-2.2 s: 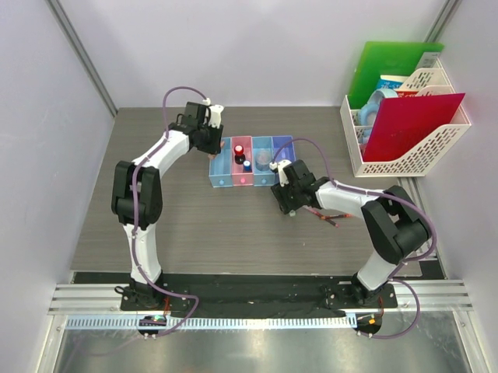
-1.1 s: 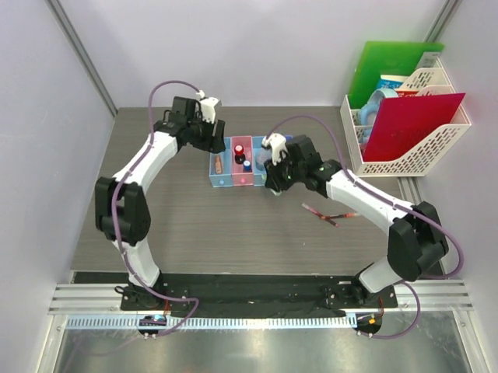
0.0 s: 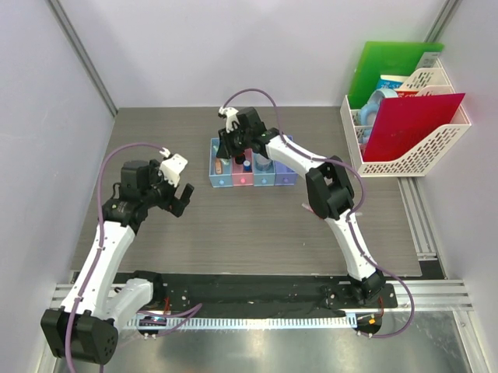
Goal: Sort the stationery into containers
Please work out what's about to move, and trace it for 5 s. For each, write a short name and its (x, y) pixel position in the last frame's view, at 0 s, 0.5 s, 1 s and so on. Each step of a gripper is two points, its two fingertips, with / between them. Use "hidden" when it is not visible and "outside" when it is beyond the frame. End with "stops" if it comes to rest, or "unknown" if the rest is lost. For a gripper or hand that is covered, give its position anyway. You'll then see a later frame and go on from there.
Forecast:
red pen: (341, 216) (341, 216) (341, 216) (341, 216) (341, 216) (341, 216) (342, 214) (338, 194) (311, 151) (283, 147) (285, 156)
robot's left gripper: (166, 184)/(189, 200) (170, 179)/(192, 196) (202, 175)/(214, 200) (251, 195)/(250, 221) (261, 195)/(260, 220) (260, 196)/(259, 222) (253, 192)/(253, 219) (235, 192)/(238, 220) (221, 202)/(227, 229) stops
robot's right gripper: (218, 156)/(222, 154) (216, 162)/(229, 153) (270, 163)/(283, 144) (329, 208)/(338, 190) (339, 223)/(351, 210) (345, 221)/(354, 207) (345, 212)/(347, 209) (344, 204)/(344, 204) (298, 146)/(298, 146) (285, 144)/(285, 144) (284, 148)/(290, 146)

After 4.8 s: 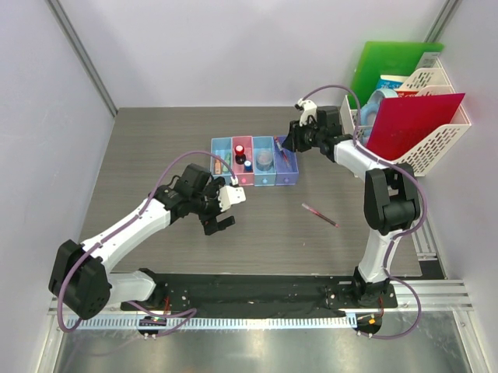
red pen: (320, 215) (320, 215) (321, 215) (322, 214) hidden hidden (284, 185) (279, 183) hidden (262, 166) (269, 148)
robot's left gripper: (219, 201)/(225, 228) (219, 200)/(225, 227) (219, 198)/(225, 225) (225, 196)/(232, 221) (246, 177)/(244, 194) (262, 185)/(256, 201) (265, 183)/(262, 198) (267, 192)/(266, 198) (267, 196)/(267, 196) (265, 187)/(265, 188) (274, 158)/(275, 158)
robot's right gripper: (283, 145)/(288, 143) (296, 154)/(304, 148) (319, 224)/(325, 214) (324, 217)/(324, 216) (335, 198)/(335, 198) (307, 184)/(307, 184) (289, 186)/(289, 185) (280, 186)/(280, 186) (278, 197)/(275, 172) (300, 187)/(314, 159) (321, 215)/(339, 195)

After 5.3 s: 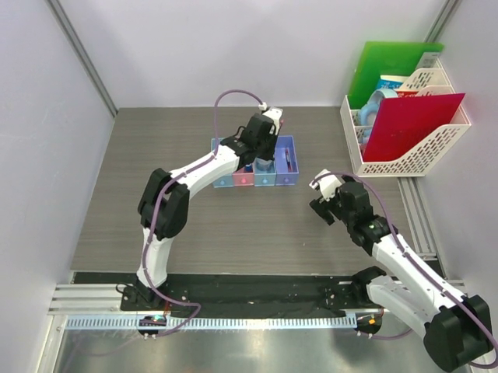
orange highlighter: hidden hidden hidden (220, 165) (220, 165) (220, 165) (220, 165) hidden (220, 168) (220, 174) (221, 182)
green highlighter: hidden hidden hidden hidden hidden (229, 163) (229, 163) (229, 163) (229, 166) (229, 173) (230, 181)
red pen: (288, 159) (289, 159) (291, 159) (291, 159) hidden (290, 159) (290, 159) hidden hidden hidden (296, 189)
red pen: (274, 138) (278, 139) (284, 140) (288, 149) hidden (280, 161) (280, 161) (280, 161) (280, 164) (281, 172) (283, 183)
light blue bin: (221, 162) (222, 162) (224, 162) (223, 162) (223, 162) (223, 162) (223, 162) (223, 163) (224, 166) (224, 173) (225, 181)
pink bin: (242, 161) (243, 161) (245, 161) (245, 161) (245, 161) (245, 161) (245, 161) (245, 161) (245, 164) (245, 172) (247, 181)
light blue bin: (264, 161) (265, 161) (266, 161) (266, 161) (266, 161) (266, 161) (266, 161) (266, 161) (266, 164) (267, 172) (269, 182)
purple bin: (285, 160) (286, 160) (288, 160) (288, 160) (288, 160) (288, 160) (288, 160) (288, 160) (288, 163) (289, 171) (291, 182)
red-topped stamp: hidden hidden hidden hidden hidden (242, 155) (242, 155) (242, 155) (241, 158) (242, 165) (244, 174)
small blue stamp: (247, 166) hidden (250, 166) hidden hidden (250, 166) (250, 166) (250, 167) (250, 170) (251, 177) (252, 188)
clear paper clip jar: (264, 159) (265, 159) (266, 159) hidden hidden (266, 159) (266, 159) (266, 160) (266, 163) (267, 170) (269, 181)
robot's left gripper: (272, 150)/(273, 151) (277, 150)/(278, 151) (287, 153)/(288, 153) (286, 161)/(291, 162) (280, 155)/(293, 158) (203, 131)/(229, 137) (194, 150)/(219, 157) (198, 161)/(221, 169) (201, 165)/(224, 173) (201, 171)/(223, 180) (204, 178)/(226, 188)
robot's right gripper: (326, 206)/(348, 188) (327, 204)/(350, 187) (327, 204)/(350, 187) (327, 204)/(350, 187) (326, 203)/(349, 186) (308, 161)/(333, 146) (292, 164)/(314, 153) (290, 167)/(311, 156) (287, 170)/(308, 159) (286, 180)/(307, 168) (285, 193)/(306, 179)

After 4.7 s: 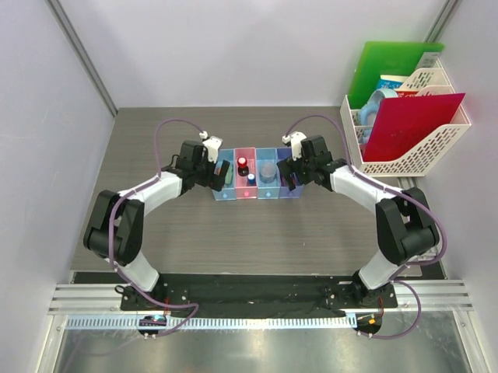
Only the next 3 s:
orange highlighter: (220, 175) (221, 186) stops
green highlighter: (230, 174) (230, 185) stops
red pen: (282, 174) (284, 189) stops
light blue bin: (224, 175) (225, 185) stops
pink bin: (246, 173) (247, 185) stops
light blue bin: (268, 173) (269, 187) stops
purple bin: (289, 173) (293, 188) stops
red-topped stamp: (243, 167) (245, 179) stops
small blue stamp: (251, 180) (252, 193) stops
clear paper clip jar: (268, 172) (269, 186) stops
robot's left gripper: (202, 173)/(224, 182) (205, 181)/(226, 193) (202, 181)/(224, 195) (170, 155)/(197, 167) (170, 170)/(195, 182) stops
robot's right gripper: (287, 182)/(308, 170) (286, 197)/(305, 183) (290, 198)/(310, 182) (306, 185)/(329, 166) (307, 199)/(329, 180) stops

